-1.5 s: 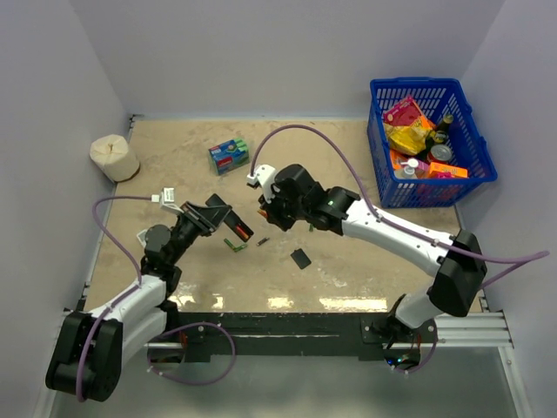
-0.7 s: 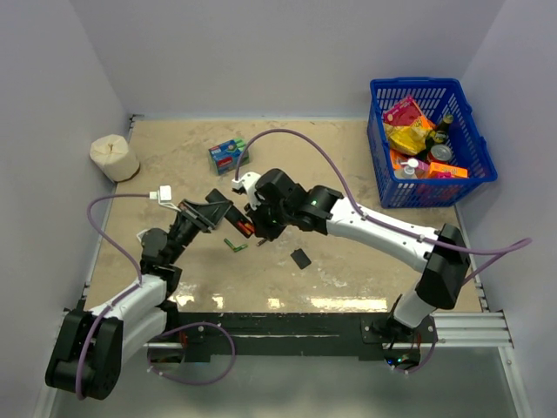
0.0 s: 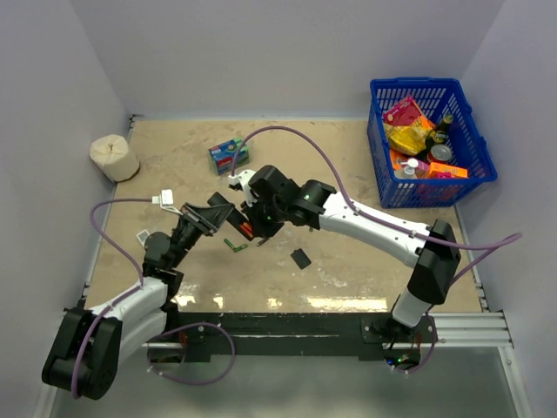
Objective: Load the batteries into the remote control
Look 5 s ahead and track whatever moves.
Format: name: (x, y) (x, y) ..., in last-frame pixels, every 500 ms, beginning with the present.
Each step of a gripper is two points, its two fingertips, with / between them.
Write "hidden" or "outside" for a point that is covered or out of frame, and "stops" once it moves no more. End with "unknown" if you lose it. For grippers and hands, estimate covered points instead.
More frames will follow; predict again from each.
robot's left gripper: (232, 204)/(233, 204) (232, 204)/(233, 204) (232, 206)/(232, 205) (232, 204)/(232, 202) (234, 204)/(233, 202) (235, 203)/(233, 201) (235, 202)/(234, 201) (235, 200)/(234, 198) (237, 198)/(236, 196) (241, 196)/(240, 195) (243, 197)/(243, 196)
robot's right gripper: (256, 232)/(256, 231) (253, 231)/(257, 227) (251, 224)/(258, 217) (259, 215)/(270, 201) (268, 229)/(275, 214) (259, 228)/(265, 212) (257, 229)/(263, 214) (256, 228)/(261, 215) (256, 230)/(258, 225) stops

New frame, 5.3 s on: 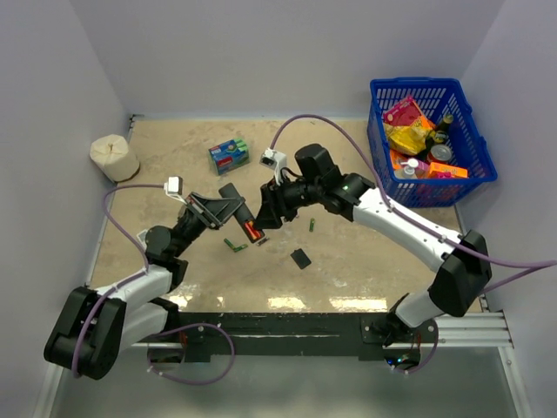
black remote control: (242, 213) (242, 212) (243, 211) (242, 212) (232, 214) (226, 221) (226, 222) (226, 223) (227, 223) (228, 224) (233, 230)
red-orange battery: (255, 229) (255, 229) (256, 228) (254, 229) (245, 230) (239, 234) (239, 236) (239, 236) (240, 237) (242, 239) (246, 245)
red-orange battery: (252, 230) (252, 230) (252, 229) (251, 230) (242, 231) (236, 236) (236, 237) (237, 238) (237, 239) (239, 241) (243, 247)
robot's left gripper: (243, 198)/(243, 198) (244, 197)/(244, 197) (244, 196)/(244, 196) (245, 197)/(245, 197) (235, 197)/(236, 197) (224, 209)/(226, 208) (224, 210)/(226, 209) (225, 210)/(227, 209) (225, 211)/(227, 210) (226, 211)/(228, 210) (233, 217)/(235, 217)
robot's right gripper: (254, 226)/(262, 217) (249, 219)/(256, 212) (249, 223)/(253, 220) (249, 224)/(252, 222) (264, 217)/(283, 204) (297, 250)/(315, 239) (298, 262)/(311, 254) (298, 268)/(310, 260) (297, 267)/(308, 259) stops

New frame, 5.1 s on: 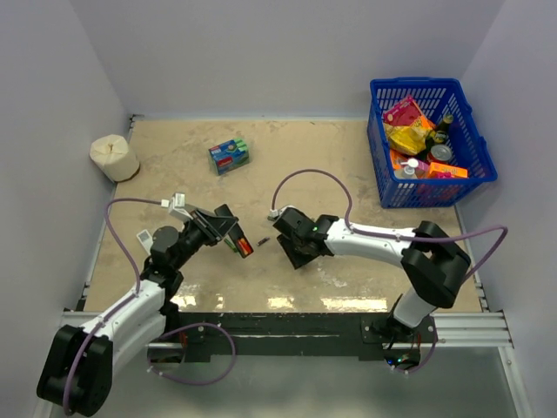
black battery cover: (297, 255) (279, 244) (259, 244) (255, 244) hidden hidden hidden hidden hidden hidden hidden
robot's right gripper: (295, 263)/(304, 257) (275, 242)/(284, 236) (257, 248)/(265, 241) stops

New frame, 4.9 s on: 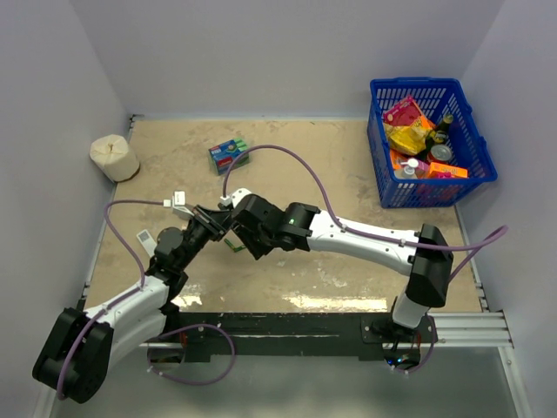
robot's right gripper: (252, 248)/(260, 240) (255, 248)/(264, 240) (255, 249)/(264, 240) (256, 250)/(266, 240) (256, 248)/(265, 239) (256, 248)/(266, 238) (254, 248)/(264, 237) (254, 246)/(264, 236) (258, 244)/(268, 235) (256, 246)/(266, 236) (254, 249)/(270, 233)

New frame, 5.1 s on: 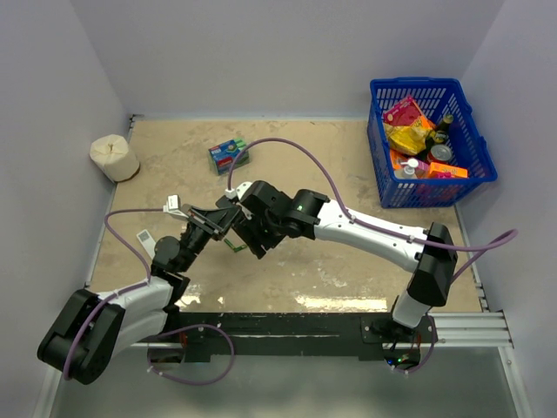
robot's left gripper: (240, 207)/(240, 205) (240, 206)/(240, 205) (240, 205)/(240, 204) (240, 202)/(240, 201) (240, 199)/(240, 199) (241, 200)/(241, 199) (245, 201)/(245, 200) (247, 202)/(246, 201) stops
robot's right gripper: (254, 250)/(271, 233) (253, 234)/(275, 214) (255, 231)/(273, 220) (249, 230)/(262, 222) (250, 231)/(255, 227) (251, 231)/(254, 229) (253, 232)/(255, 231) (254, 232)/(257, 231) (254, 232)/(259, 229) (255, 230)/(258, 229) (255, 227)/(257, 226)

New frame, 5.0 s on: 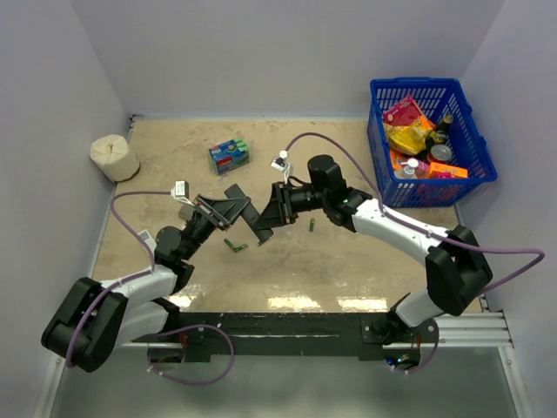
black remote control: (249, 213) (249, 209) (252, 213) (248, 209) (251, 207) (251, 208) (251, 208) (251, 209) (251, 209) (250, 205) (248, 202)
robot's left gripper: (250, 198)/(249, 198) (249, 195)/(249, 195) (251, 197)/(251, 196) (249, 194)/(249, 193) (252, 191)/(252, 190) (253, 193)/(253, 192) (254, 192)/(254, 191) (255, 194)/(255, 193) (255, 193)/(255, 192) (254, 189)/(255, 188) (252, 187)/(252, 185)
robot's right gripper: (254, 226)/(256, 225) (252, 218)/(255, 217) (255, 208)/(265, 202) (279, 216)/(284, 188) (271, 237)/(266, 210) (266, 240)/(260, 216) (265, 240)/(260, 218) (264, 238)/(259, 218) (262, 236)/(259, 220) (260, 231)/(258, 218) (257, 225)/(256, 213)

